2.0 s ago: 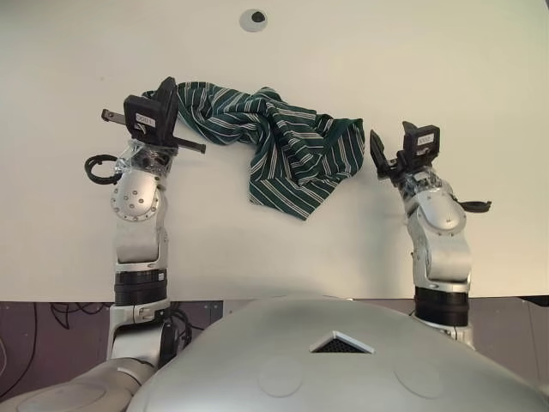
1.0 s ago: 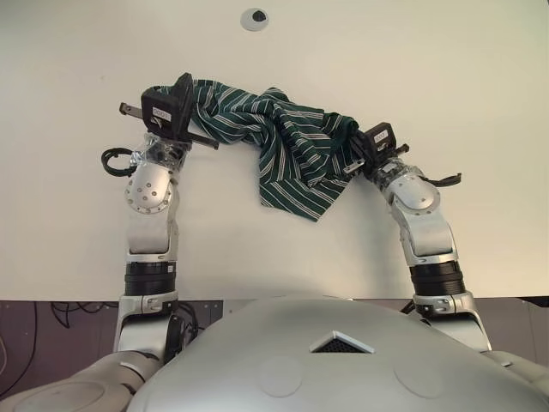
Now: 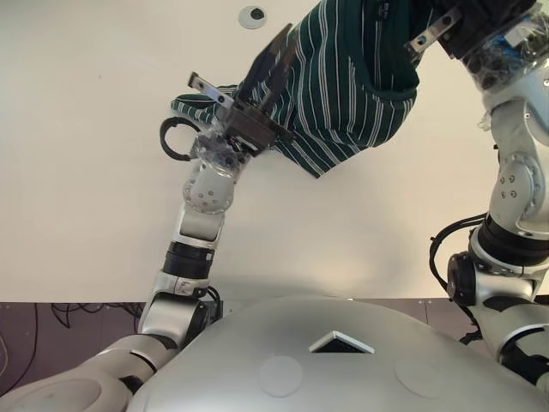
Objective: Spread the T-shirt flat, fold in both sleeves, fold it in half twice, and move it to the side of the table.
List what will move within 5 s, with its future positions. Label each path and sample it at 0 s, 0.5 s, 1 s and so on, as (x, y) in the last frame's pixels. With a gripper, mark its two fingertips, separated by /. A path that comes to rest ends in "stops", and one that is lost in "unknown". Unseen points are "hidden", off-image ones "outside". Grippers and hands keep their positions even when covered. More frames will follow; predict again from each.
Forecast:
green striped T-shirt: (330, 88) (319, 96) (309, 101) (308, 103) (312, 106) (313, 112) (315, 124) (317, 130) stops
left gripper: (290, 23)/(298, 30) (344, 122)/(371, 148) (362, 124)/(387, 148) (368, 132)/(385, 151) (322, 119)/(339, 134) (284, 119)/(299, 137) (234, 110)/(244, 137) (290, 132)/(295, 176) (352, 150)/(356, 188) (356, 153)/(359, 175) (355, 161)/(357, 174)
right gripper: (393, 0)/(403, 0) (371, 0)/(380, 0) (346, 3)/(355, 0) (340, 8)/(348, 1) (353, 14)/(362, 6) (384, 32)/(392, 24) (400, 108)/(405, 102) (397, 159)/(400, 153) (389, 167)/(393, 161) stops

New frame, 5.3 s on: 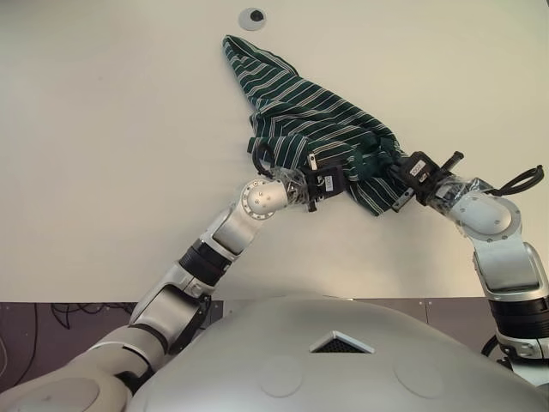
green striped T-shirt: (317, 130) (316, 130) (316, 131) (317, 131) (317, 131) (327, 132) (337, 98) (340, 34) (330, 13) (316, 19) (315, 99)
left gripper: (354, 166)/(356, 173) (344, 167)/(345, 173) (343, 172)/(344, 177) (355, 183)/(356, 189) (359, 180)/(360, 185) (345, 130)/(347, 136) (337, 100)/(340, 106) outside outside outside (189, 181)/(187, 190)
right gripper: (388, 168)/(391, 162) (389, 167)/(392, 161) (389, 167)/(393, 161) (389, 167)/(393, 161) (389, 167)/(393, 161) (403, 141)/(407, 135) (448, 75)/(453, 72) (502, 0)/(510, 0) outside outside (379, 212)/(380, 205)

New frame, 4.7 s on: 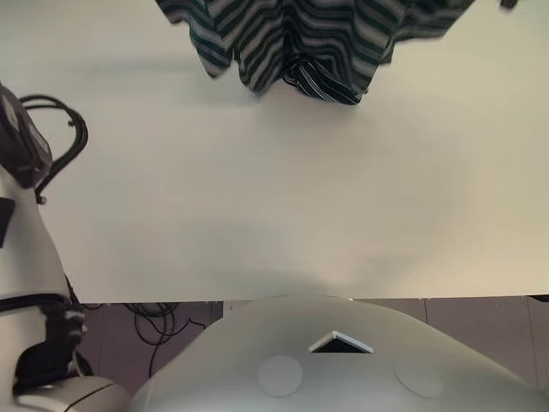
green striped T-shirt: (309, 27) (319, 146) (325, 154) (325, 154) (325, 153) (326, 150) (327, 148) (324, 158) (310, 180) (302, 191) (302, 191)
left gripper: outside (189, 181)/(187, 190) (236, 215)/(234, 233) (277, 159)/(279, 171) (267, 140)/(267, 146) (258, 145)/(258, 150) (302, 191)/(301, 196) (276, 206)/(276, 211) (223, 207)/(222, 212) (189, 192)/(193, 203) (176, 195)/(181, 207)
right gripper: outside (379, 212)/(380, 205) (377, 239)/(377, 213) (372, 173)/(378, 149) (360, 134)/(364, 128) (380, 137)/(383, 132) (387, 156)/(390, 150) (400, 165)/(403, 160) (396, 196)/(398, 191) (386, 197)/(389, 190) (388, 183)/(392, 175)

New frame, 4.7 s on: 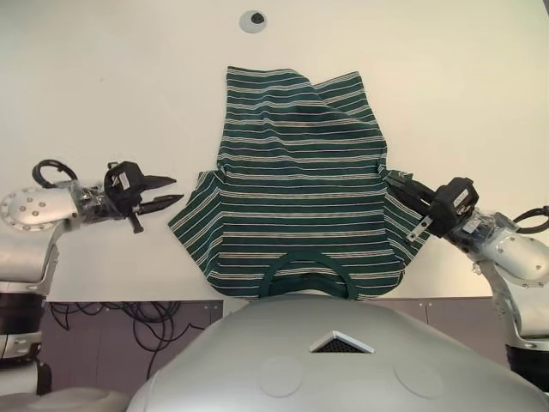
left gripper: (177, 180)/(184, 196) (176, 206)/(179, 215) (182, 226)/(182, 231) (219, 226)/(219, 234) (256, 226)/(255, 237) (261, 200)/(263, 213) (260, 186)/(263, 199) (261, 186)/(263, 200) (236, 203)/(237, 225) (205, 223)/(204, 255) (239, 220)/(235, 252)
right gripper: (384, 184)/(389, 175) (390, 182)/(394, 176) (398, 183)/(403, 178) (411, 194)/(424, 188) (424, 205)/(444, 198) (421, 214)/(429, 208) (429, 207)/(433, 201) (360, 228)/(363, 222) (375, 248)/(383, 231) (417, 265)/(431, 235) (371, 270)/(373, 237)

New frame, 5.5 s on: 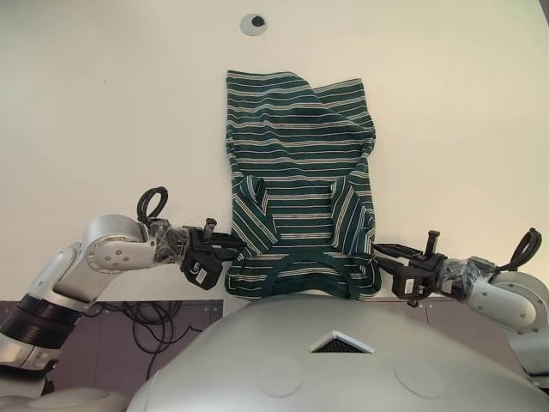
green striped T-shirt: (301, 188) (301, 189) (302, 187) (300, 194) (298, 202) (296, 159) (296, 120) (299, 113) (300, 112) (294, 139) (287, 171)
left gripper: (245, 244)/(241, 253) (243, 246)/(240, 253) (245, 239)/(242, 246) (238, 248)/(236, 255) (230, 262)/(228, 269) (232, 170)/(232, 177) (227, 96)/(229, 103) (195, 58)/(198, 68) (260, 127)/(261, 134) (265, 155)/(264, 160) (248, 166)/(246, 171)
right gripper: (374, 258)/(372, 245) (381, 246)/(383, 227) (374, 245)/(371, 227) (378, 252)/(375, 240) (384, 261)/(385, 254) (370, 179)/(372, 172) (359, 106)/(362, 98) (368, 97)/(374, 85) (379, 123)/(383, 115) (357, 164)/(361, 157) (328, 207)/(330, 199)

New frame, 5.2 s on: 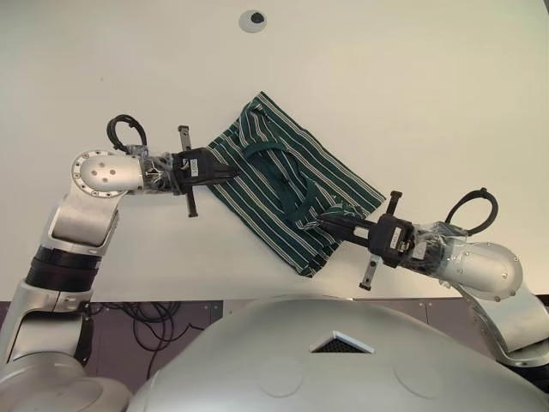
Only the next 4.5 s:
green striped T-shirt: (284, 185) (284, 185) (284, 185) (284, 185) (284, 185) (282, 183) (283, 175) (283, 176) (282, 168) (285, 168)
left gripper: (241, 170)/(239, 175) (264, 204)/(263, 209) (276, 226)/(275, 230) (274, 221)/(273, 225) (264, 203)/(263, 207) (249, 192)/(248, 197) (250, 194)/(249, 198) (245, 191)/(244, 195) (246, 169)/(245, 173) (259, 143)/(259, 148)
right gripper: (317, 224)/(317, 216) (293, 233)/(295, 226) (308, 210)/(310, 204) (364, 142)/(368, 137) (335, 132)/(339, 128) (255, 173)/(257, 167) (324, 128)/(328, 124) (343, 100)/(347, 96) (338, 186)/(341, 181) (335, 211)/(338, 205)

